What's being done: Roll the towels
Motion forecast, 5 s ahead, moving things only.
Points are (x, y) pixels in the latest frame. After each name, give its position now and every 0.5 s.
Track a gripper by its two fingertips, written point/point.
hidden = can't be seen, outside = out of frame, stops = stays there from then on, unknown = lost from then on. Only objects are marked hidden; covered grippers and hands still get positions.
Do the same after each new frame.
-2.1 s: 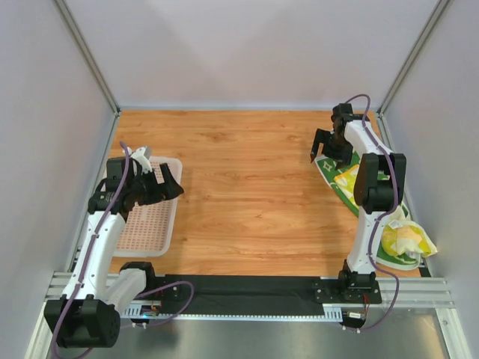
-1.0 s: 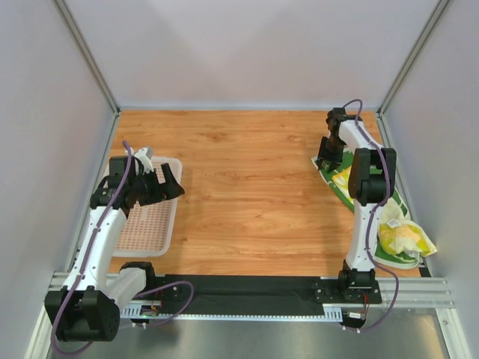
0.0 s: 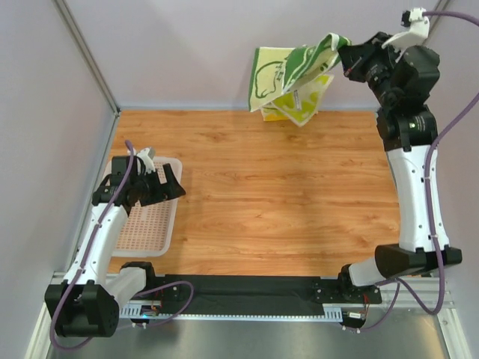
green patterned towel: (292, 69) (295, 133) (298, 185) (298, 185) (298, 185) (298, 185) (298, 185) (298, 185) (298, 185) (295, 187) (288, 189)
yellow patterned towel: (297, 97) (292, 108) (287, 117) stops
white plastic basket: (140, 206) (157, 207) (174, 207) (177, 207) (175, 206) (137, 200) (131, 199) stops
robot's left gripper: (164, 198)/(185, 192) (174, 200)/(195, 197) (213, 198)/(234, 201) (199, 183)/(214, 185) (223, 218)/(231, 220) (186, 210)/(195, 211) (218, 203)/(233, 207) (230, 207)/(246, 211) (241, 204)/(248, 206) (240, 206)/(240, 206) (229, 208)/(229, 208)
robot's right gripper: (344, 49)/(344, 49) (350, 188)/(363, 209) (340, 179)/(356, 200) (327, 177)/(345, 195) (326, 176)/(344, 193) (325, 176)/(345, 192) (311, 192)/(334, 202) (313, 200)/(338, 206) (313, 199)/(337, 203) (305, 208)/(325, 210) (307, 214)/(314, 215)

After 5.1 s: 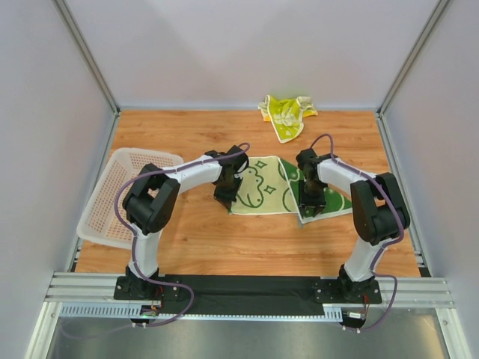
green patterned towel: (286, 189) (284, 191) (282, 192) (274, 191) (272, 192) (271, 193) (271, 193) (270, 194) (272, 198) (276, 201) (275, 202)
robot's left gripper: (229, 208)/(229, 208) (226, 208)/(226, 208) (224, 208)/(224, 208) (220, 209)/(220, 209) (214, 214)/(214, 214) (212, 215)/(212, 215) (212, 215)/(212, 215) (212, 216)/(212, 216) (214, 216)/(214, 216) (209, 217)/(209, 217) (201, 218)/(202, 218)
robot's right gripper: (304, 215)/(313, 216) (300, 218)/(308, 218) (302, 221)/(302, 221) (308, 174)/(308, 174) (336, 168)/(336, 168) (328, 168)/(345, 174) (301, 198)/(312, 200) (306, 204)/(307, 204) (319, 201)/(320, 201) (336, 216)/(340, 217) (331, 215)/(353, 230)

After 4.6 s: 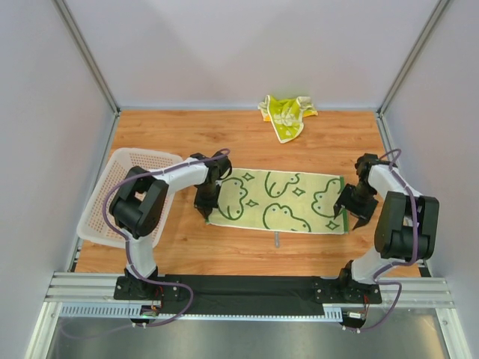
green patterned towel: (278, 201) (273, 203) (273, 203) (273, 203) (273, 203) (273, 203) (273, 203) (272, 203) (272, 197) (272, 191) (272, 187)
robot's left gripper: (206, 217)/(206, 217) (200, 219)/(201, 219) (195, 228)/(206, 228) (197, 224)/(208, 224) (203, 227)/(207, 227) (205, 226)/(206, 226) (206, 226)/(206, 226) (206, 227)/(206, 227) (202, 220)/(202, 220) (207, 199)/(207, 199) (209, 186)/(209, 186)
robot's right gripper: (336, 219)/(352, 228) (329, 216)/(350, 231) (337, 226)/(349, 245) (339, 223)/(350, 240) (340, 224)/(349, 238) (339, 228)/(346, 236) (339, 232)/(339, 232) (337, 232)/(337, 232) (342, 224)/(342, 224) (344, 200)/(344, 200) (342, 184)/(342, 184)

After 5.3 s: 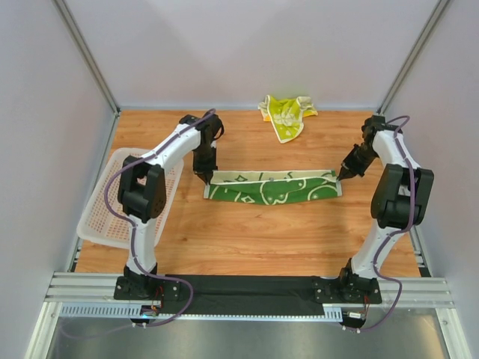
robot's left gripper: (209, 184)/(209, 184) (209, 179)/(209, 179) (209, 175)/(209, 175) (197, 174)/(214, 172) (199, 194)/(214, 193) (207, 193)/(212, 193) (204, 198)/(204, 198) (197, 202)/(203, 201) (191, 193)/(211, 190) stops
robot's right gripper: (340, 179)/(340, 179) (338, 175)/(338, 175) (337, 177)/(337, 177) (333, 168)/(340, 173) (341, 160)/(348, 165) (319, 170)/(320, 171) (328, 189)/(328, 189) (327, 184)/(338, 191) (327, 195)/(336, 205) (328, 197)/(336, 207) (333, 195)/(338, 201)

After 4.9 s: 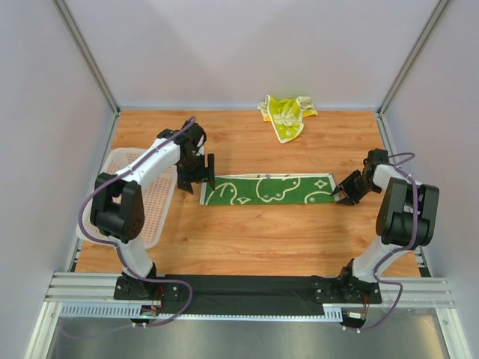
green patterned towel: (269, 189) (275, 189) (289, 189) (277, 187) (271, 188) (265, 191) stops
robot's left gripper: (194, 193)/(214, 189) (194, 193)/(214, 189) (195, 193)/(214, 190) (193, 197)/(212, 194) (190, 197)/(210, 194) (189, 197)/(209, 193) (189, 197)/(209, 193) (197, 192)/(217, 189) (224, 187)/(240, 186) (235, 191)/(246, 191) (241, 196)/(243, 196)
robot's right gripper: (333, 195)/(338, 202) (343, 197)/(343, 197) (348, 171)/(348, 171) (297, 163)/(297, 163) (274, 167)/(274, 167) (256, 176)/(256, 176) (235, 196)/(247, 194) (252, 179)/(264, 180) (282, 198)/(289, 200) (283, 201)/(290, 203) (282, 202)/(289, 204)

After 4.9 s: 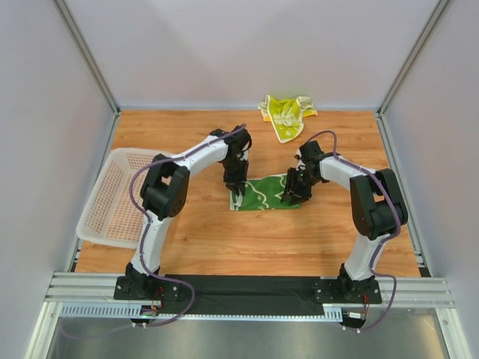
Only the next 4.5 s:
green patterned towel: (264, 193) (262, 194) (260, 194) (260, 194) (259, 196) (256, 199) (253, 202) stops
robot's left gripper: (240, 195)/(244, 195) (233, 200)/(233, 200) (218, 195)/(229, 195) (233, 200)/(241, 201) (227, 204)/(235, 204) (210, 195)/(220, 196) (206, 193)/(230, 197) (258, 212)/(277, 223) (268, 219)/(283, 228) (275, 221)/(282, 225)
robot's right gripper: (282, 202)/(289, 204) (280, 203)/(287, 205) (276, 202)/(285, 205) (270, 183)/(275, 185) (279, 192)/(283, 194) (276, 199)/(282, 202) (294, 203)/(308, 207) (319, 204)/(332, 211) stops

